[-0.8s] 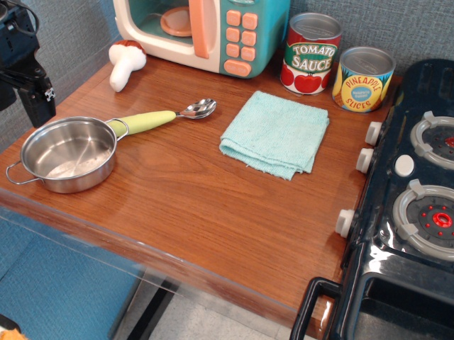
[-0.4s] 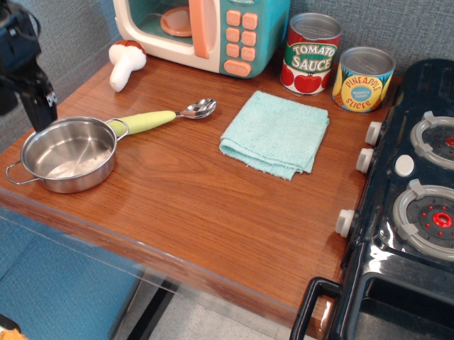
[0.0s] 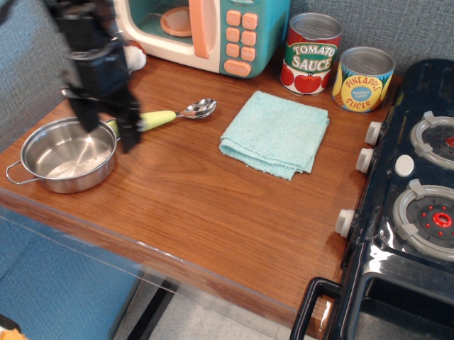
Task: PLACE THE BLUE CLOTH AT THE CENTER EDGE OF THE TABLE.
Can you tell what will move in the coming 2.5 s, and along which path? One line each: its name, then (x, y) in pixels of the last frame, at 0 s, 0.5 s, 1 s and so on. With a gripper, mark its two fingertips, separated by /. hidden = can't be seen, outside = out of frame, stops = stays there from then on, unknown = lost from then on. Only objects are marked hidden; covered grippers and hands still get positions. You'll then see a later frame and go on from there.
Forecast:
light blue folded cloth: (275, 134) (275, 134) (275, 134) (272, 137) (218, 186) (187, 216)
black robot gripper: (90, 131)/(128, 152) (186, 115)/(232, 133) (220, 122)/(262, 140) (244, 130)/(283, 148) (190, 175)/(229, 200) (156, 212)/(193, 244)

